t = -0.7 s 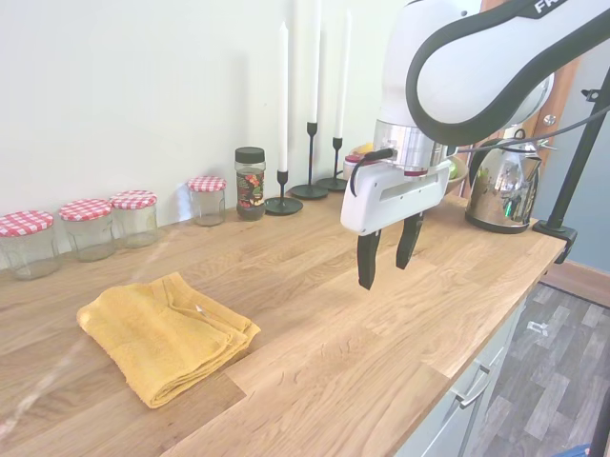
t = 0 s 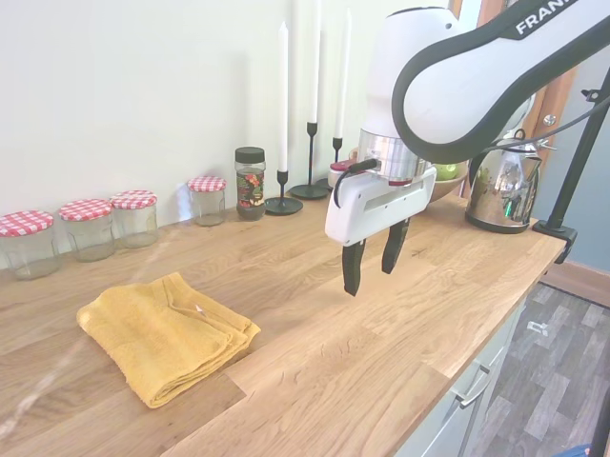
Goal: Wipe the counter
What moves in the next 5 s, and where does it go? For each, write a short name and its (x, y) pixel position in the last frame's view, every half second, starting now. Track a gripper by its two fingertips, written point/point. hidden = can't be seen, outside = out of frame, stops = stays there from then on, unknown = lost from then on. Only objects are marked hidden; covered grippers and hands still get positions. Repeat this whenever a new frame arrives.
yellow towel: (166, 337) (166, 337) (166, 337) (166, 337) (166, 337) (166, 337) (167, 337) (174, 334) (183, 329) (200, 322) (248, 300)
robot gripper: (351, 294)/(387, 272) (271, 288)/(317, 263) (192, 290)/(248, 263) (136, 307)/(198, 279) (125, 326)/(187, 296) (132, 337)/(192, 307) (133, 337)/(186, 307) (146, 332)/(178, 306) (159, 326)/(177, 306) (177, 318)/(192, 299) (226, 297)/(240, 280)

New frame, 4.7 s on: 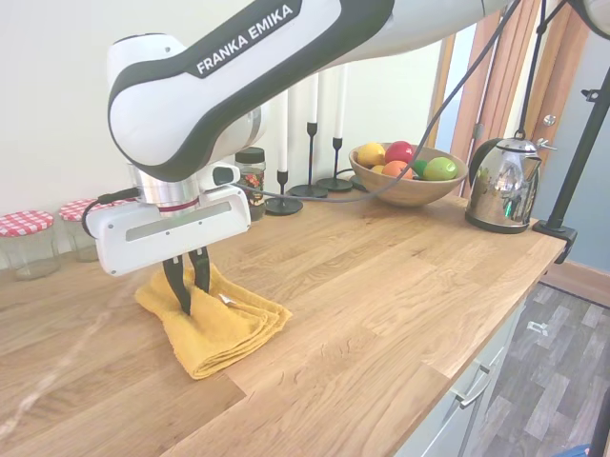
yellow towel: (211, 317) (273, 289) (335, 261) (386, 241) (404, 237) (404, 239) (377, 250) (341, 269) (288, 295) (232, 317) (203, 328)
robot gripper: (188, 314)/(202, 295) (252, 286)/(265, 270) (317, 257)/(329, 244) (370, 237)/(380, 225) (388, 234)/(398, 222) (387, 237)/(398, 225) (359, 249)/(370, 236) (321, 268)/(333, 253) (267, 293)/(280, 275) (209, 314)/(223, 294) (179, 325)/(193, 304)

